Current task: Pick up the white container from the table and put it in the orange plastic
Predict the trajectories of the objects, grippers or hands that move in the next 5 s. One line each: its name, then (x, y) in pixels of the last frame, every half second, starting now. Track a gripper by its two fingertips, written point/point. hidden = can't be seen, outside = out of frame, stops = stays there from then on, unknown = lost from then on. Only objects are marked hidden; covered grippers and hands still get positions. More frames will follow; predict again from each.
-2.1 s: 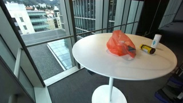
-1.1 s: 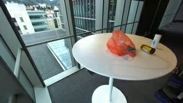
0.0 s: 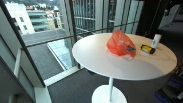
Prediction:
white container with blue logo: (156, 41) (156, 41) (156, 41) (156, 41) (156, 41) (156, 41) (156, 41) (156, 41) (150, 38) (144, 35) (139, 32)
black robot gripper: (166, 15)/(178, 13) (164, 20)/(176, 19) (162, 22)/(174, 20) (157, 26)/(170, 25) (153, 31)/(165, 31) (153, 34)/(163, 34) (154, 37)/(160, 35) (156, 39)/(159, 37) (150, 36)/(153, 34) (144, 32)/(147, 31) (139, 30)/(142, 29)

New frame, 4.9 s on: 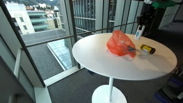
white container with blue logo: (139, 32) (137, 32) (135, 33) (132, 33) (128, 35) (124, 37) (122, 40) (121, 42) (121, 42) stops
black robot gripper: (140, 30)/(142, 29) (137, 30)/(140, 29) (135, 30)/(138, 29) (133, 30)/(135, 29) (128, 33)/(131, 32) (124, 35)/(127, 34) (121, 37)/(125, 36) (122, 37)/(127, 36) (125, 34)/(131, 33) (128, 32)/(135, 30) (137, 28)/(145, 27)

